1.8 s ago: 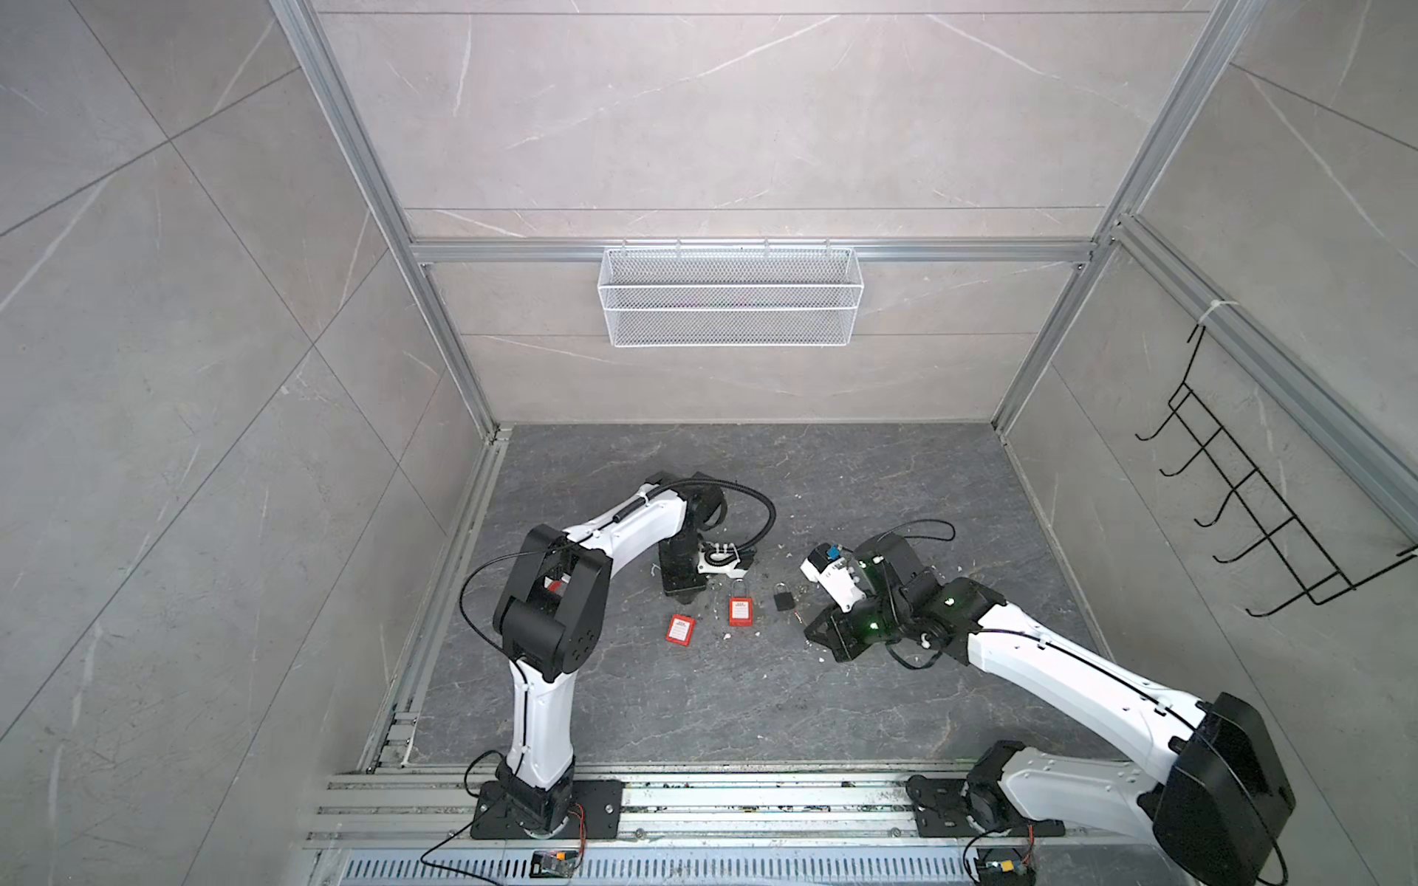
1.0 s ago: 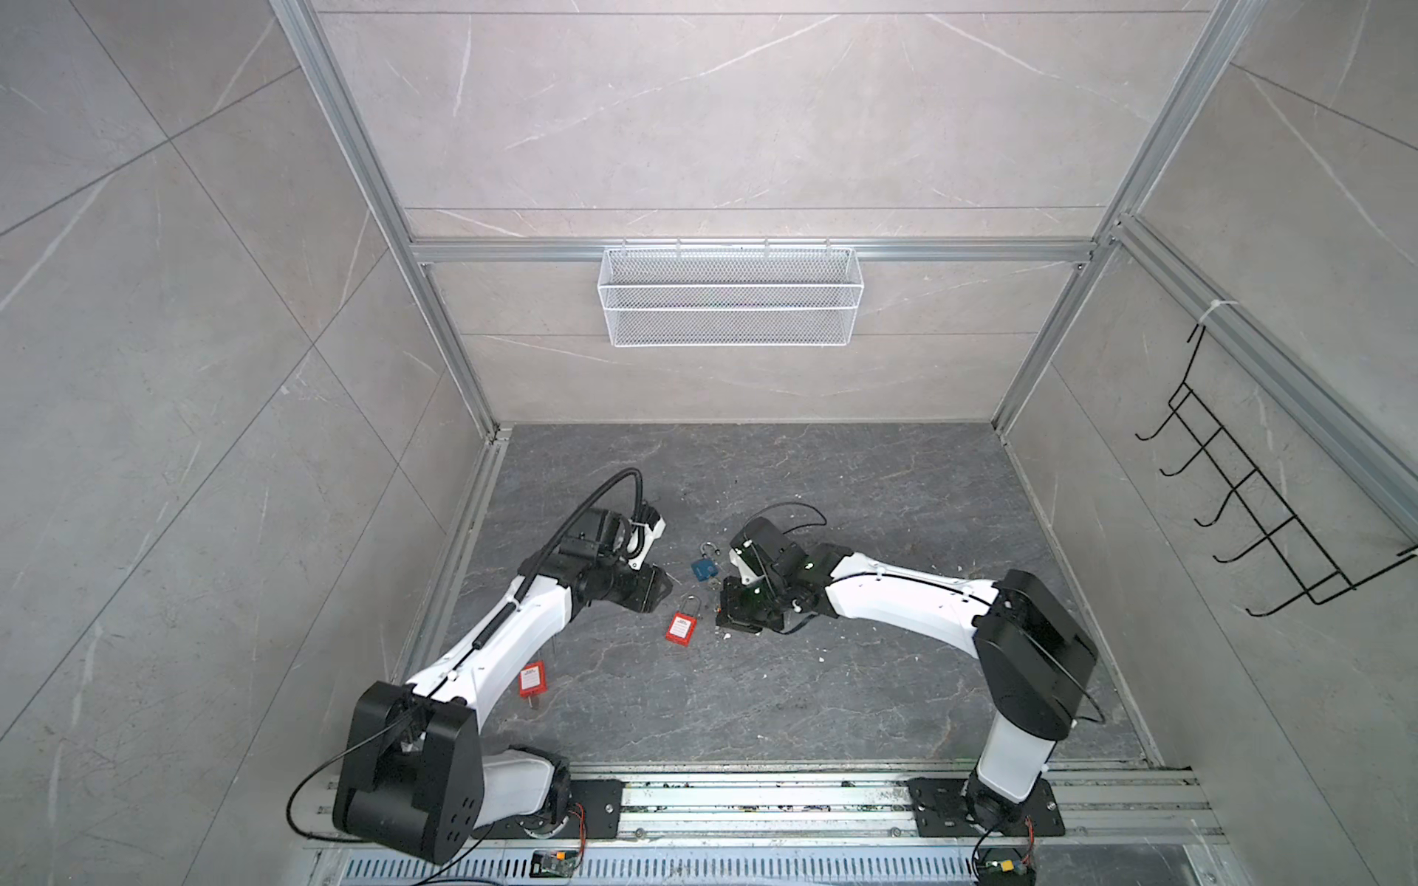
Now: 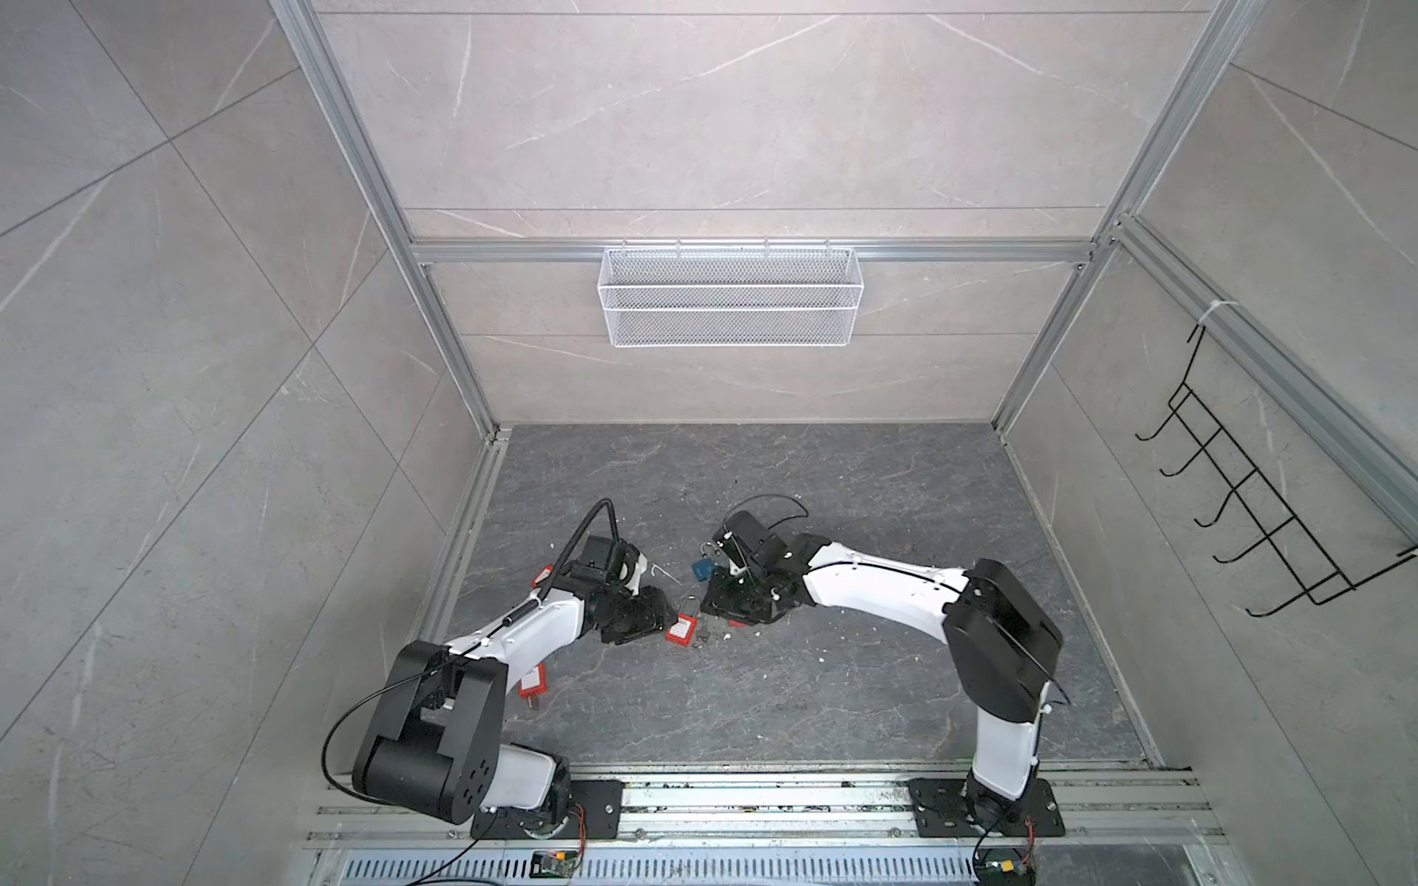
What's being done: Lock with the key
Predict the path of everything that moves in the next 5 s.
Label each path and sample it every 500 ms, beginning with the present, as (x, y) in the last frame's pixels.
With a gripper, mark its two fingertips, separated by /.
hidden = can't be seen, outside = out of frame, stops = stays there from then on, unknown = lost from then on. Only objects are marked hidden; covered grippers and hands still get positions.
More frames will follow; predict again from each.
blue padlock: (705, 569) (705, 569) (705, 569) (705, 569) hidden hidden hidden hidden (751, 609) (747, 627) (747, 635)
robot's left gripper: (652, 626)/(676, 619) (673, 635)/(698, 629) (665, 616)/(691, 612) (618, 580)/(648, 579) (613, 590)/(643, 590) (613, 590)/(643, 590) (612, 590)/(643, 590) (613, 565)/(644, 572) (682, 567)/(694, 599) (705, 585)/(710, 616) (711, 600)/(713, 621)
robot's right gripper: (703, 609)/(721, 614) (733, 585)/(757, 588) (722, 546)/(747, 541) (699, 550)/(724, 542) (693, 567)/(719, 557) (692, 580)/(716, 569) (694, 578)/(710, 568) (705, 560)/(718, 543) (753, 625)/(757, 603) (753, 642)/(755, 619) (754, 652)/(755, 630)

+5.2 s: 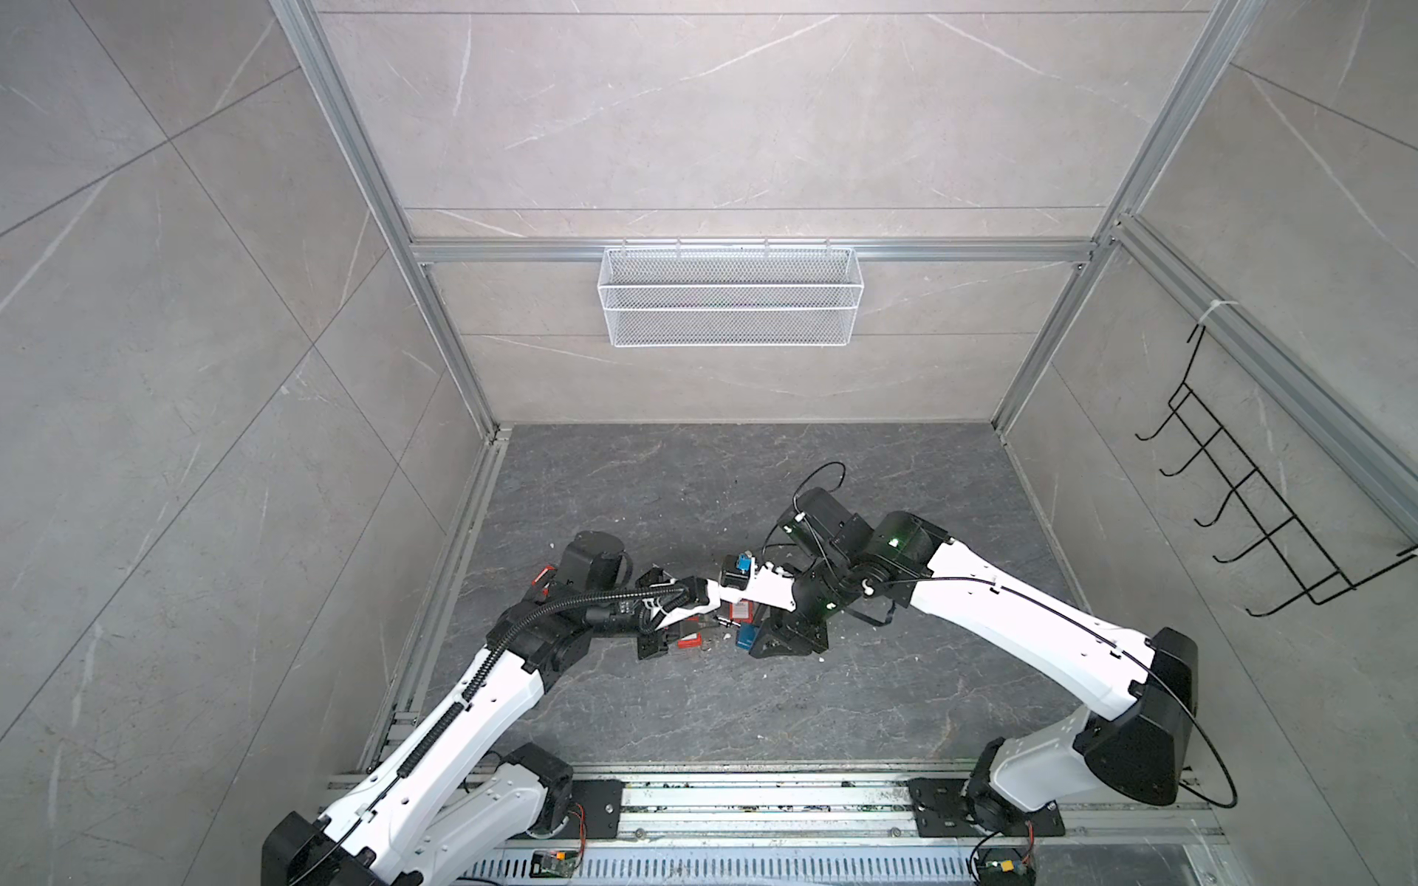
robot's left gripper: (715, 605)/(717, 625) (718, 619)/(718, 633) (719, 637)/(719, 639) (717, 638)/(717, 641) (719, 629)/(720, 631) (722, 628)/(722, 631) (728, 635)/(728, 637) (735, 641)/(735, 644) (743, 638)/(743, 640) (754, 650)/(755, 652) (755, 645)/(755, 647)
robot's right gripper: (753, 653)/(754, 631) (756, 661)/(753, 637) (755, 665)/(752, 641) (755, 639)/(753, 601) (753, 644)/(752, 617) (747, 639)/(746, 624) (749, 643)/(749, 633) (753, 649)/(752, 639) (757, 643)/(756, 633) stops

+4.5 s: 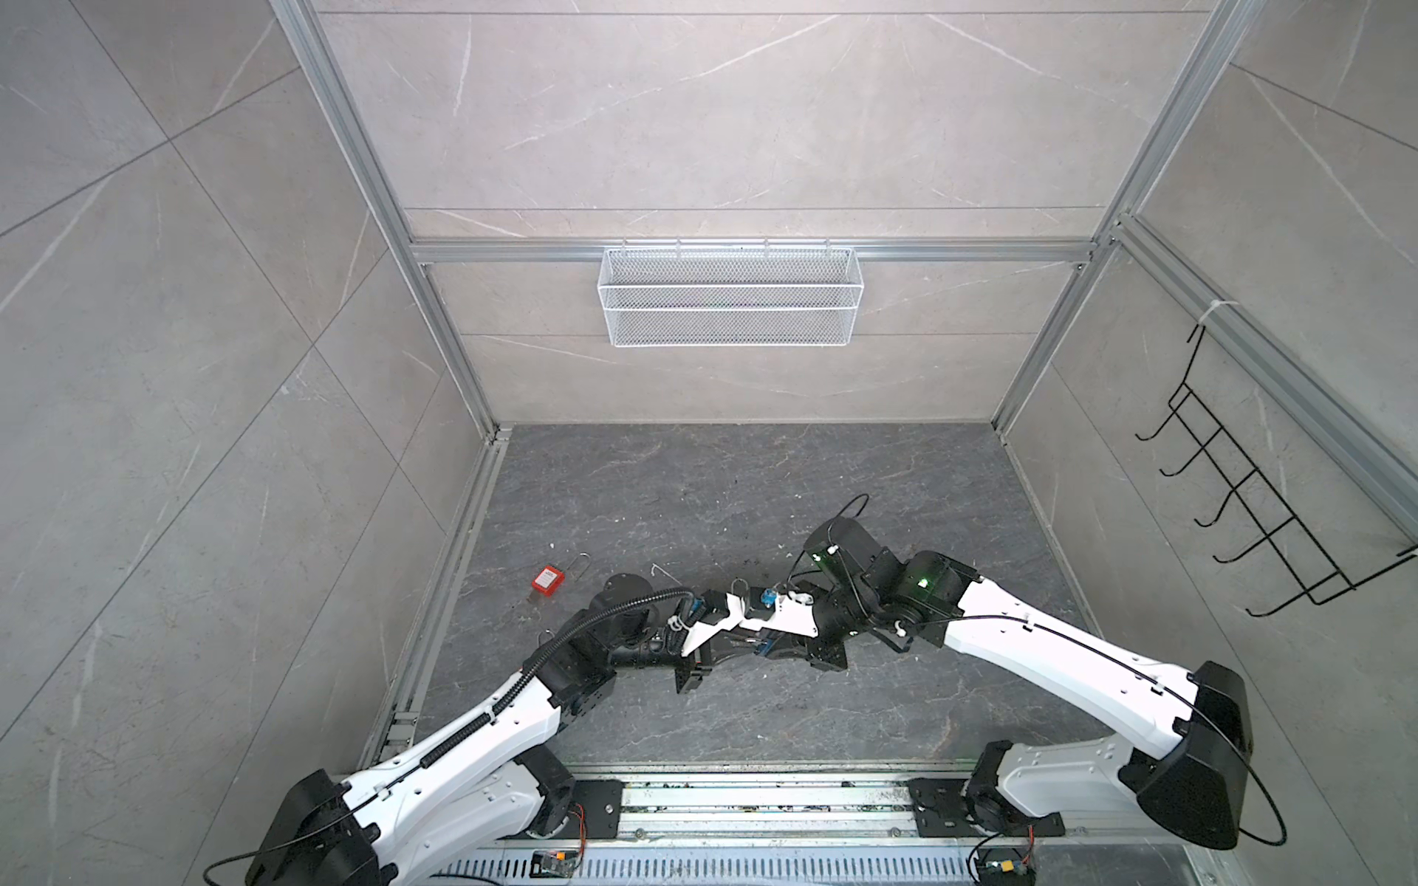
blue padlock: (762, 645) hidden hidden (756, 609) (759, 596) (764, 584) (772, 589) (777, 591) (782, 591) (780, 593) (771, 620)
robot's left gripper: (754, 650)/(755, 652) (755, 645)/(755, 647) (756, 644)/(757, 646) (740, 622)/(741, 624) (729, 596)/(729, 598) (733, 584)/(733, 586) (739, 587)/(739, 590) (754, 597)/(754, 600) (767, 589)/(768, 592) (769, 585)/(769, 588) (756, 612)/(756, 614)
robot's right gripper: (764, 655)/(764, 645) (763, 650)/(763, 641) (763, 647)/(763, 637) (752, 628)/(752, 618) (774, 596)/(778, 559) (774, 604)/(775, 571) (769, 598)/(769, 583) (775, 606)/(774, 597) (776, 598)/(776, 589) (770, 599)/(770, 590) (800, 627)/(800, 598)

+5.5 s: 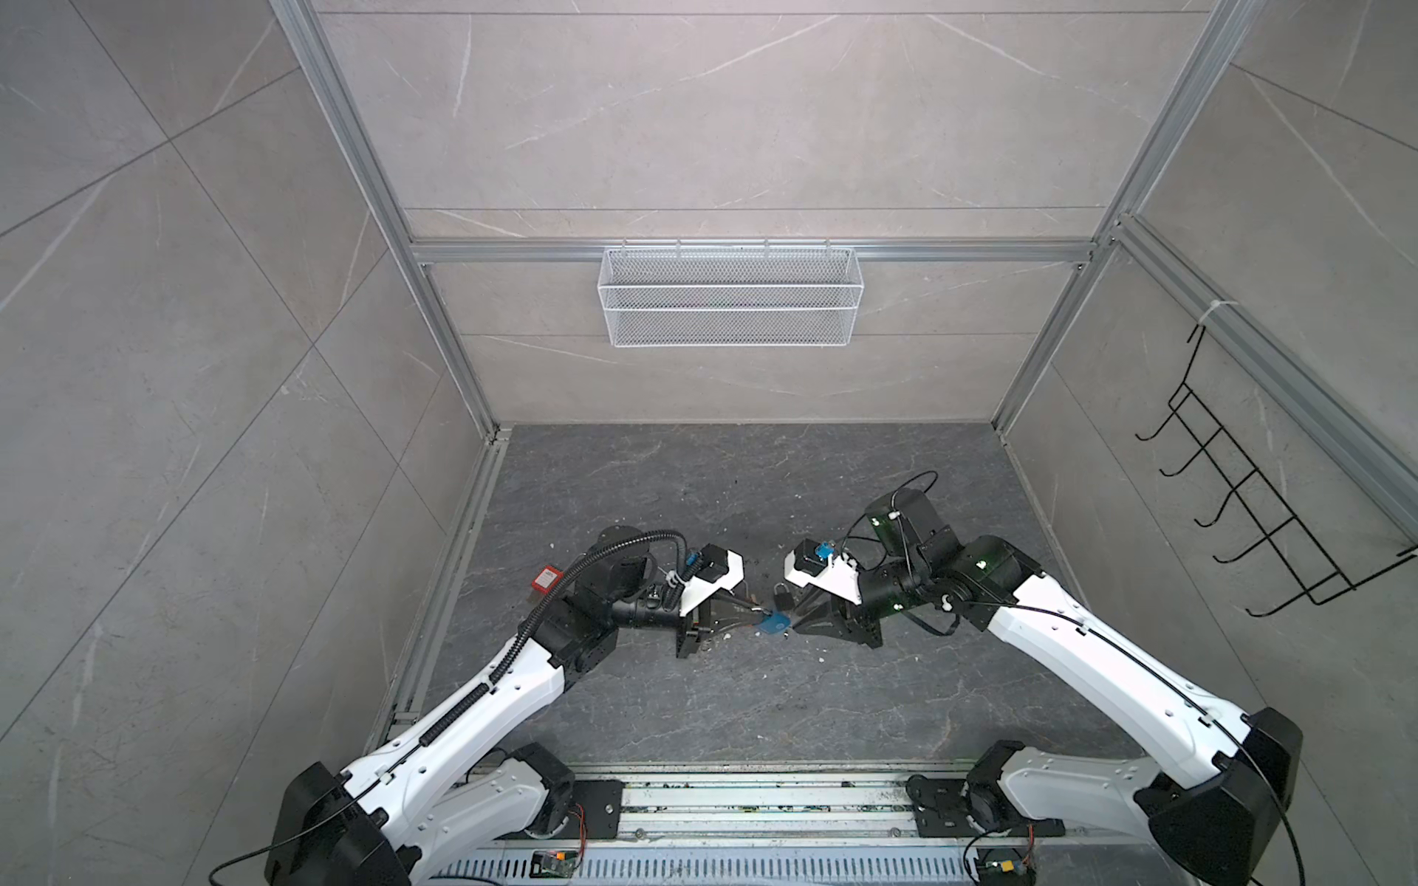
blue padlock: (776, 622) (773, 627) (775, 623) (774, 627) (775, 629) (767, 626) (741, 611) (682, 617) (646, 641) stops
robot's left gripper: (758, 615)/(758, 617) (759, 618)/(759, 621) (759, 616)/(759, 618) (758, 620)/(758, 623) (759, 621)/(759, 623) (757, 617)/(758, 620) (728, 590)/(728, 593) (673, 605)/(674, 607) (648, 637)/(649, 638) (648, 628)/(649, 630) (644, 617)/(647, 625)
robot's right gripper: (796, 629)/(795, 614) (789, 633)/(788, 622) (788, 641)/(787, 633) (790, 645)/(789, 629) (789, 642)/(788, 631) (785, 637)/(785, 637) (782, 650)/(782, 649) (785, 636)/(785, 636) (777, 621)/(777, 621) stops

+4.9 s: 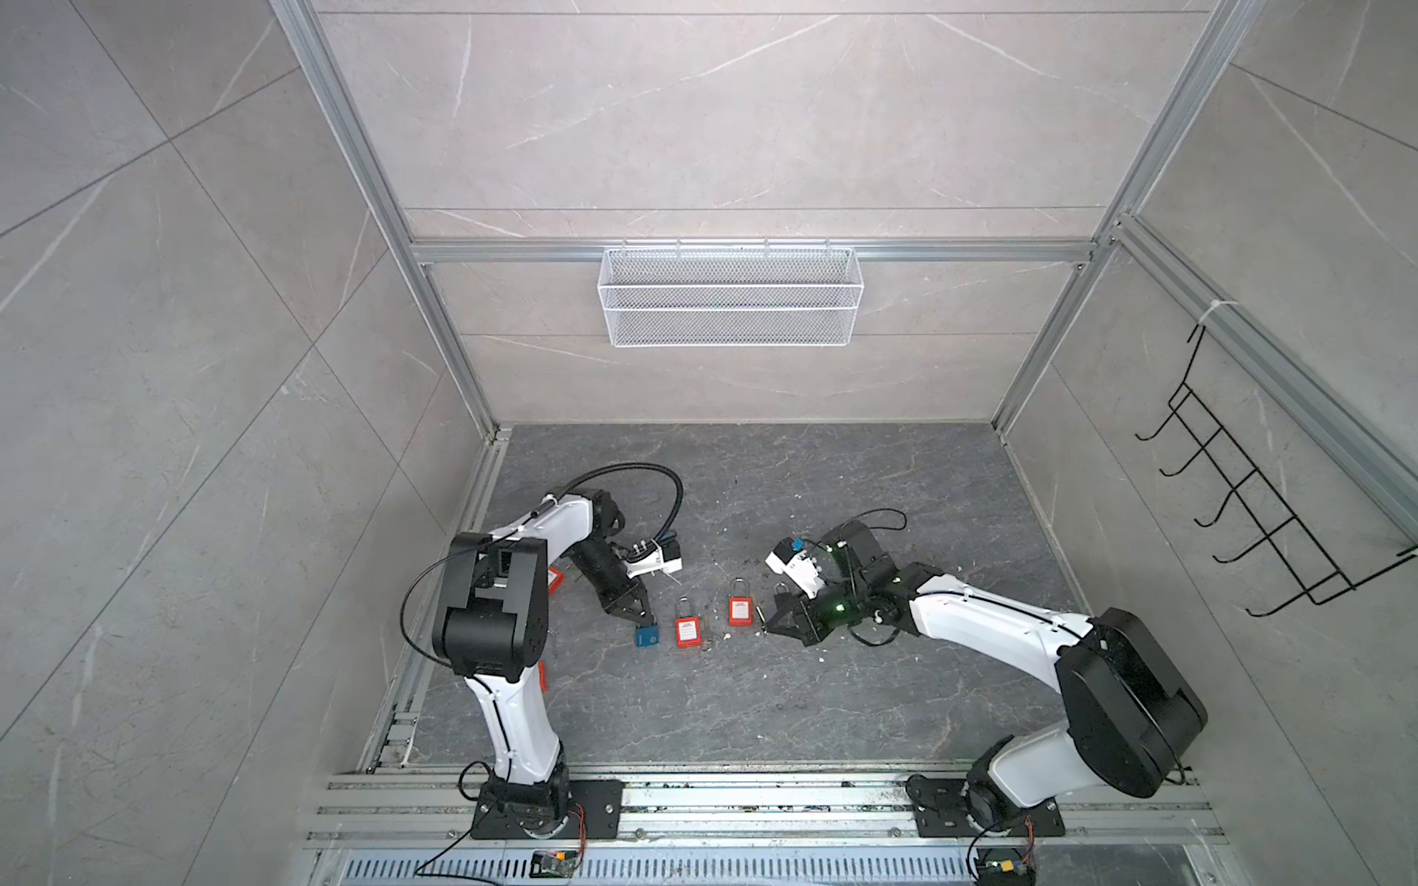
red padlock: (547, 580) (547, 580) hidden hidden (547, 580) (547, 580) (547, 580) (551, 581) (561, 585) hidden (587, 574)
robot's left gripper: (648, 621)/(648, 623) (636, 572)/(648, 592) (630, 526)/(656, 537) (634, 517)/(661, 517) (600, 535)/(627, 527) (558, 564)/(595, 553) (530, 577)/(571, 579) (536, 577)/(569, 583) (555, 589)/(586, 587) (611, 588)/(640, 580) (530, 548)/(562, 525)
robot's right gripper: (769, 628)/(769, 628) (756, 614)/(756, 614) (705, 610)/(705, 610) (669, 612)/(669, 612) (671, 630)/(672, 630) (658, 632)/(678, 629) (708, 592)/(744, 578) (758, 578)/(795, 571) (758, 568)/(796, 563) (745, 560)/(778, 555) (666, 580)/(689, 545)

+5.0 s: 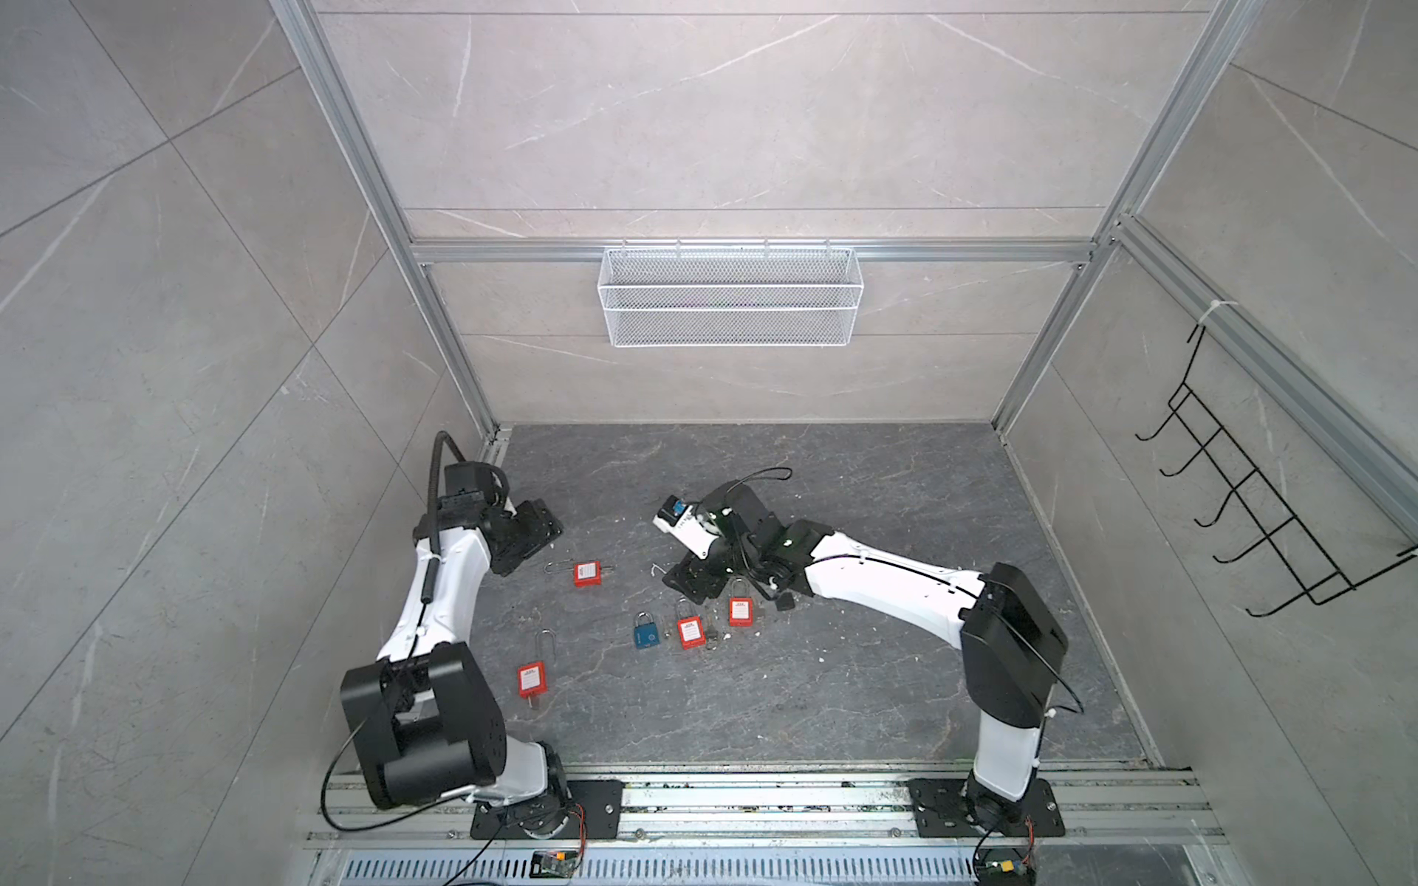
red padlock: (587, 574) (587, 574) (597, 574) (609, 575) (616, 576) (616, 576) (616, 576) (623, 571) (642, 565) (654, 569) (654, 569)
robot's left gripper: (530, 548)/(562, 525) (539, 567)/(563, 544) (572, 572)/(588, 557) (606, 569)/(620, 552) (553, 537)/(572, 516) (536, 547)/(556, 525) (538, 561)/(558, 539) (535, 563)/(558, 544) (538, 568)/(560, 551) stops
robot's right gripper: (666, 580)/(689, 545) (616, 571)/(625, 529) (615, 592)/(616, 552) (622, 596)/(626, 562) (615, 575)/(625, 543) (618, 593)/(629, 562) (620, 585)/(627, 564) (621, 582)/(627, 565) (657, 577)/(662, 560) stops

